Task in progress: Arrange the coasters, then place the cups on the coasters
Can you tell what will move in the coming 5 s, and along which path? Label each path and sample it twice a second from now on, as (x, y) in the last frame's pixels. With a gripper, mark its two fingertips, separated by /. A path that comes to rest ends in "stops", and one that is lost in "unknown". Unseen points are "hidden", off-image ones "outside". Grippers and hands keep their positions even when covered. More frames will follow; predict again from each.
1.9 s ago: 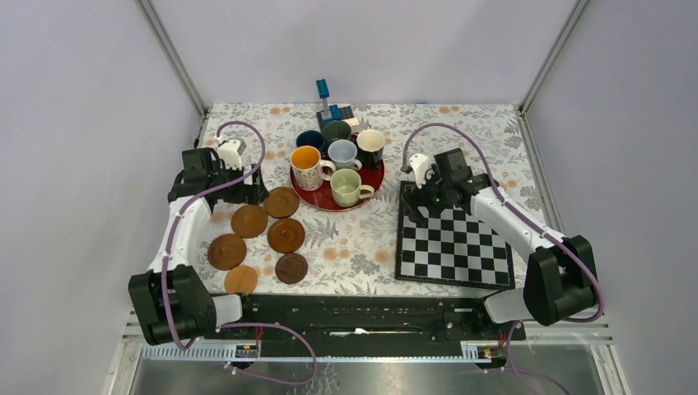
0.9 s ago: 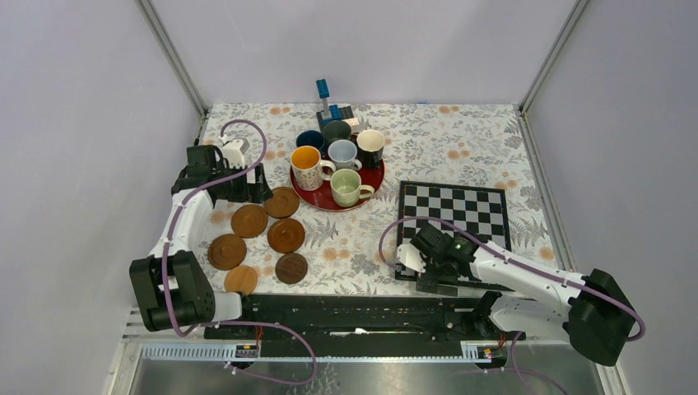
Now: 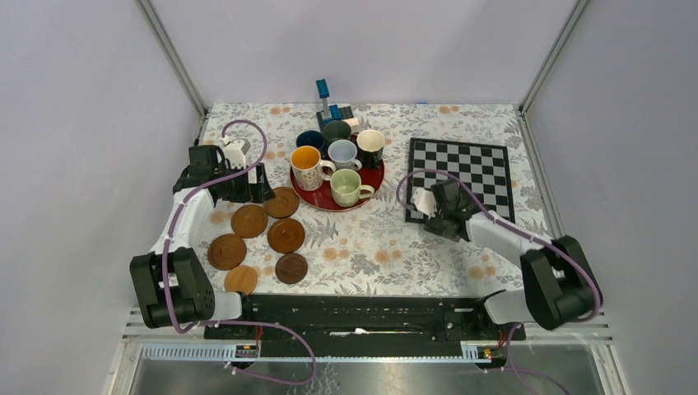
black and white chessboard: (460, 181) (464, 150) stops
brown wooden coaster: (286, 235) (286, 235) (286, 235) (286, 235) (286, 235) (296, 236) (354, 241) (366, 242) (366, 243) (373, 240) (386, 235)
robot's left gripper: (249, 194)/(275, 195) (249, 194)/(275, 195) (249, 200)/(271, 215) (277, 224)/(284, 243) (288, 231)/(292, 244) (312, 236)/(314, 248) (371, 245)/(371, 258) (348, 200)/(353, 221) (264, 193)/(281, 204) (248, 199)/(266, 206) (252, 199)/(268, 206)
robot's right gripper: (457, 227)/(468, 199) (462, 186)/(475, 161) (444, 191)/(462, 167) (423, 203)/(443, 185) (422, 196)/(444, 181) (430, 190)/(453, 176) (434, 187)/(458, 175) (413, 208)/(432, 193) (375, 241)/(389, 219) (375, 240)/(387, 222) (390, 232)/(401, 220)

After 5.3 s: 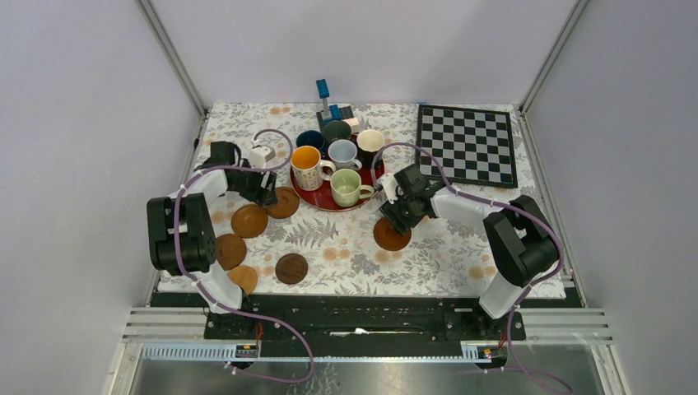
brown wooden coaster: (393, 232) (403, 231) (411, 230) (416, 232) (421, 237) (423, 238) (424, 237) (430, 233) stops
brown wooden coaster: (280, 202) (282, 204) (286, 208) (301, 220) (334, 241) (363, 236) (370, 232) (380, 231) (389, 231) stops
robot's left gripper: (261, 192)/(277, 200) (265, 198)/(277, 206) (273, 197)/(284, 205) (290, 212)/(295, 219) (334, 226)/(337, 235) (362, 219)/(366, 227) (367, 218)/(371, 226) (375, 218)/(378, 225) (387, 217)/(391, 225) (385, 209)/(392, 222) (294, 197)/(307, 212)
robot's right gripper: (397, 231)/(408, 219) (409, 228)/(421, 217) (414, 227)/(426, 217) (421, 229)/(433, 218) (426, 237)/(436, 227) (427, 237)/(437, 227) (425, 231)/(436, 223) (434, 227)/(445, 219) (435, 228)/(448, 219) (428, 206)/(444, 194) (420, 205)/(441, 191)

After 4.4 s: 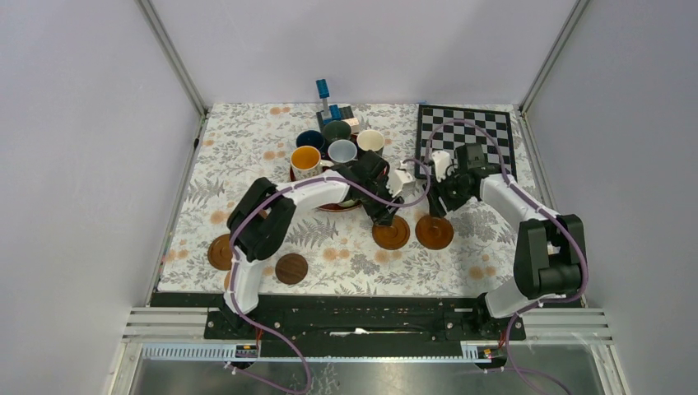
brown wooden coaster: (249, 220) (249, 220) (249, 220) (249, 220) (281, 228) (314, 235) (337, 238) (342, 236) stops
robot's left gripper: (385, 213)/(391, 224) (322, 195)/(332, 213) (232, 207)/(248, 213) (231, 212)/(246, 218) (257, 213)/(264, 218) (306, 223)/(310, 230) (338, 222)/(343, 229) (339, 221)/(344, 229) (336, 218)/(343, 227) stops
robot's right gripper: (430, 214)/(445, 204) (421, 204)/(442, 190) (419, 209)/(439, 196) (420, 207)/(441, 194) (422, 204)/(444, 191) (428, 202)/(451, 191) stops

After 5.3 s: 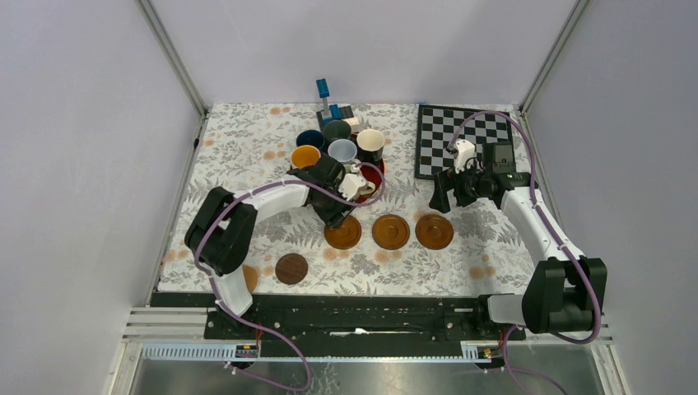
brown wooden coaster: hidden (227, 251) (227, 251) (227, 251) (237, 246) (277, 228) (288, 226) (295, 227) stops
robot's left gripper: (330, 214)/(339, 225) (315, 205)/(327, 221) (234, 229)/(251, 243) (211, 241)/(227, 250) (230, 234)/(241, 240) (268, 217)/(277, 223) (288, 211)/(297, 217) (287, 214)/(296, 221) (284, 217)/(296, 226) (260, 209)/(275, 221) (233, 252)/(246, 263)

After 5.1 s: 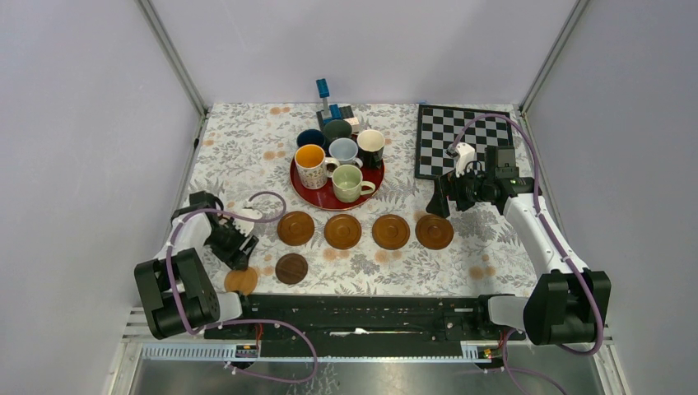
small light wooden coaster: (241, 280) (241, 278) (245, 251) (251, 227) (252, 225) (252, 225) hidden hidden (252, 225) stops
small dark wooden coaster: (291, 268) (291, 268) (291, 268) (291, 268) (291, 268) (291, 268) (291, 268) (288, 268) (263, 263) (222, 255) (216, 237)
robot's left gripper: (234, 257)/(246, 268) (235, 258)/(245, 266) (234, 231)/(245, 235) (246, 212)/(256, 217) (248, 209)/(259, 213) (243, 198)/(256, 204) (276, 244)/(285, 257) (278, 252)/(284, 263) (247, 251)/(253, 258) (203, 247)/(212, 251) (195, 225)/(205, 228)

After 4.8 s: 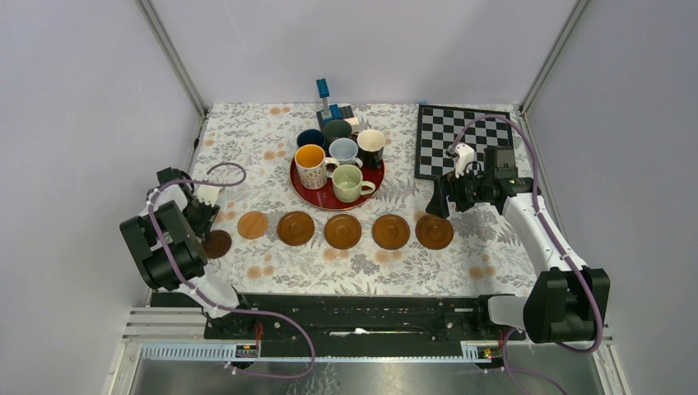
small dark wooden coaster: (216, 243) (217, 230) (217, 225) (217, 225) (217, 225) (217, 225) (217, 225) (217, 225) (217, 225) hidden (217, 225)
robot's left gripper: (197, 235)/(206, 239) (197, 217)/(208, 220) (200, 212)/(211, 216) (208, 187)/(224, 193) (262, 173)/(280, 184) (266, 176)/(286, 184) (253, 176)/(273, 178) (257, 173)/(276, 175) (287, 149)/(304, 167) (360, 163)/(353, 188) (371, 177)/(359, 194)
robot's right gripper: (427, 209)/(448, 198) (427, 209)/(448, 198) (427, 210)/(448, 199) (426, 210)/(447, 199) (424, 209)/(444, 198) (386, 192)/(400, 173) (364, 196)/(374, 176) (358, 198)/(362, 185) (374, 180)/(387, 159) (421, 188)/(441, 173) (440, 186)/(463, 177)

